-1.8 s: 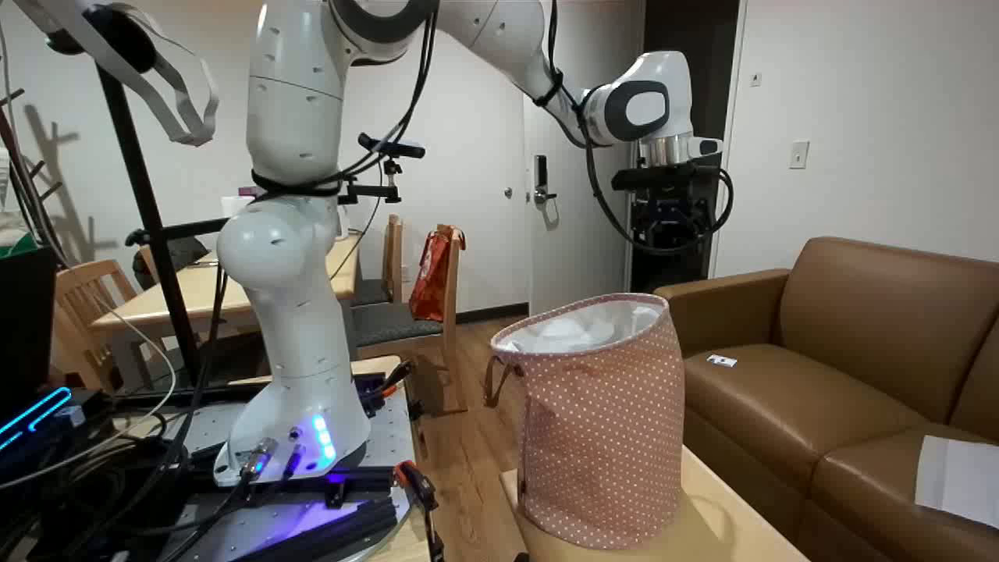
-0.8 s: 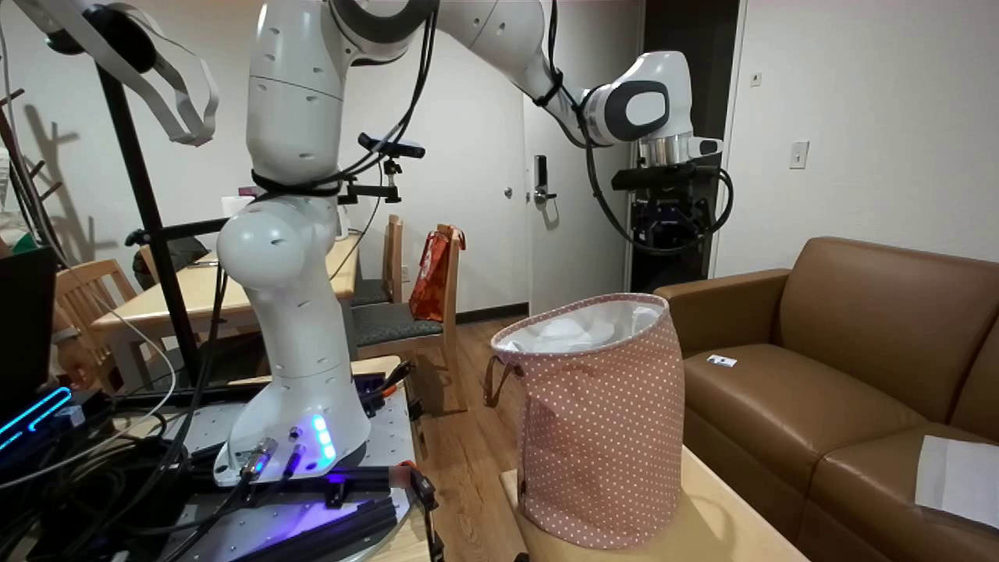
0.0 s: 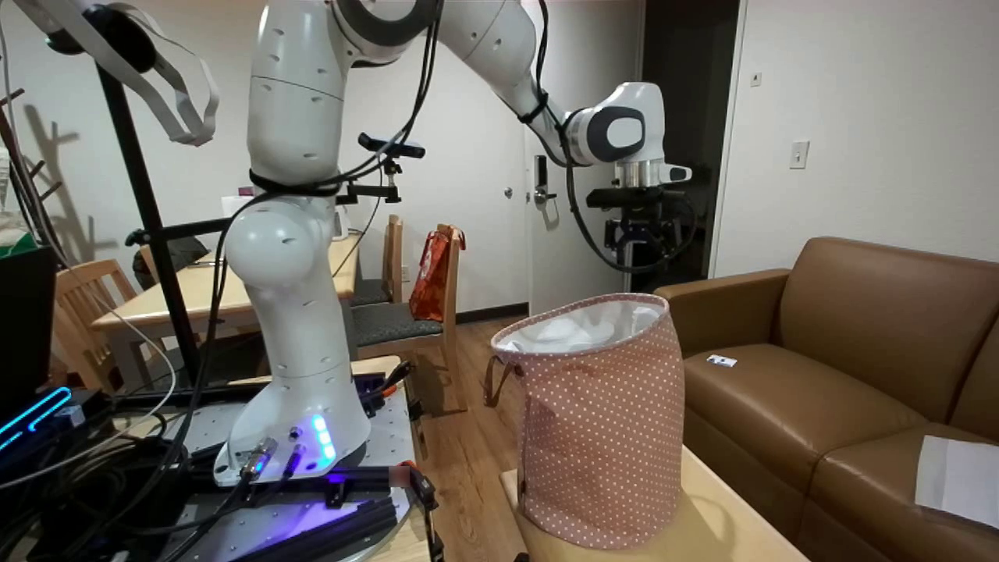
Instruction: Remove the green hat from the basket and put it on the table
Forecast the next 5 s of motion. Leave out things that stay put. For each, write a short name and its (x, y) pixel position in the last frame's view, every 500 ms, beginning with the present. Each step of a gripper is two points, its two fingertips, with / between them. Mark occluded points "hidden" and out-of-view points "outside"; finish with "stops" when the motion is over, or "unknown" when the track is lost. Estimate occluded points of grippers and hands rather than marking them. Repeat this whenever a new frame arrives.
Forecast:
gripper: (663, 271)/(623, 268) (606, 306)/(577, 297) (580, 337)/(559, 327) (586, 345)/(566, 333) (587, 366)/(566, 356) (586, 385)/(563, 376) (593, 396)/(566, 390) (615, 386)/(589, 387) (644, 336)/(619, 347) (630, 360)/(603, 370) (613, 389)/(582, 392)

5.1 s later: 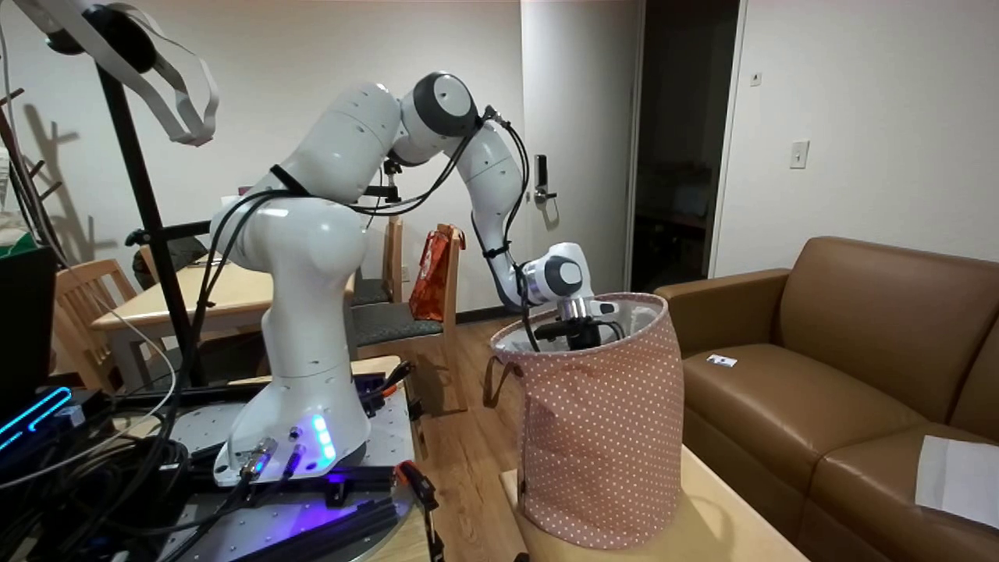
gripper: (612, 394)/(580, 396) (590, 401)/(558, 393) (586, 410)/(569, 404) (596, 404)/(595, 403) (616, 402)/(603, 398) (627, 409)/(599, 401) (624, 412)/(593, 403) (630, 419)/(601, 412) (637, 416)/(612, 412) (664, 397)/(630, 400) (664, 397)/(630, 399)

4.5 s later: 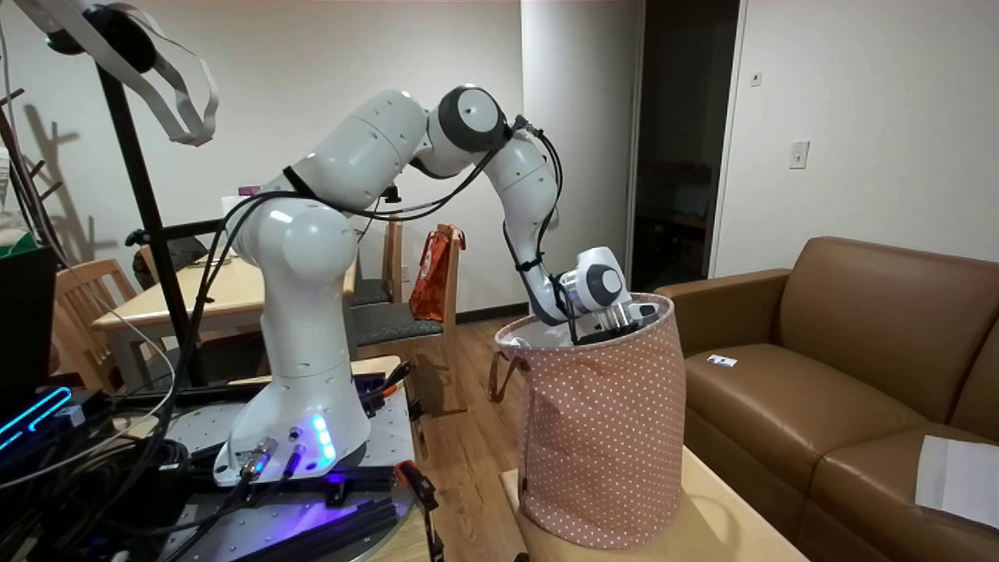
dark green hat: hidden hidden hidden hidden hidden hidden hidden hidden hidden (634, 353) (660, 308)
white cloth: (567, 367) (567, 367) (567, 367) (567, 367) (567, 367) (567, 367) (567, 367) (567, 367) (573, 360) (592, 338) (603, 328)
gripper: (665, 397)/(631, 400) (663, 397)/(629, 399) (640, 410)/(605, 404) (617, 422)/(582, 411) (610, 426)/(574, 413) (601, 438)/(565, 425) (588, 446)/(564, 436) (581, 440)/(574, 437) (610, 392)/(610, 392) (646, 324)/(645, 324) (671, 264)/(670, 264)

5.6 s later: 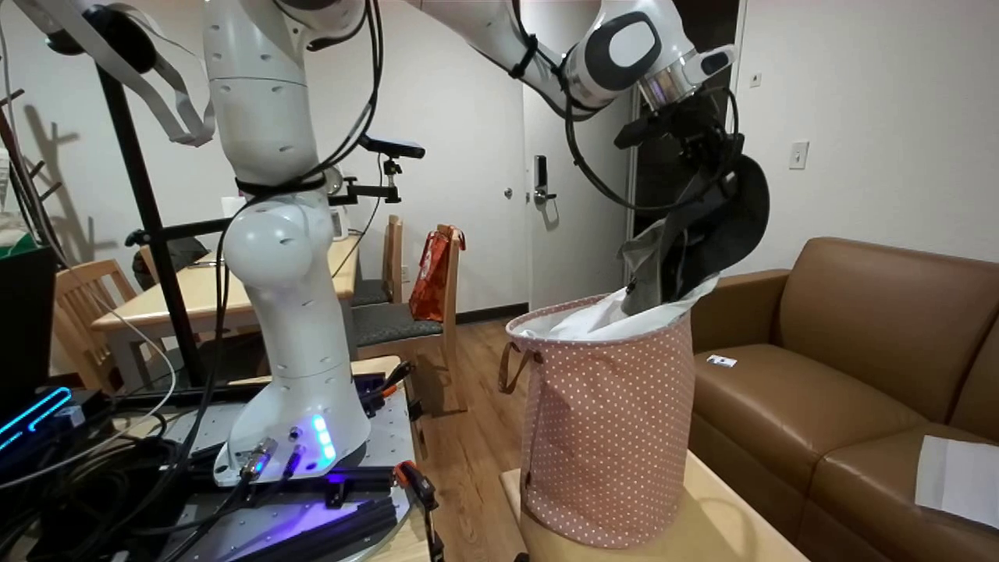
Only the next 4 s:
dark green hat: (699, 240) (790, 228) (823, 317) (749, 414) (698, 483) (687, 514) hidden hidden hidden
gripper: (729, 195)/(729, 195) (827, 153)/(826, 153) (839, 230)/(838, 231) (767, 367)/(766, 366) (725, 457)/(725, 457) (725, 507)/(724, 506) (722, 527)/(717, 517) (749, 479)/(734, 453) (834, 433)/(787, 401)

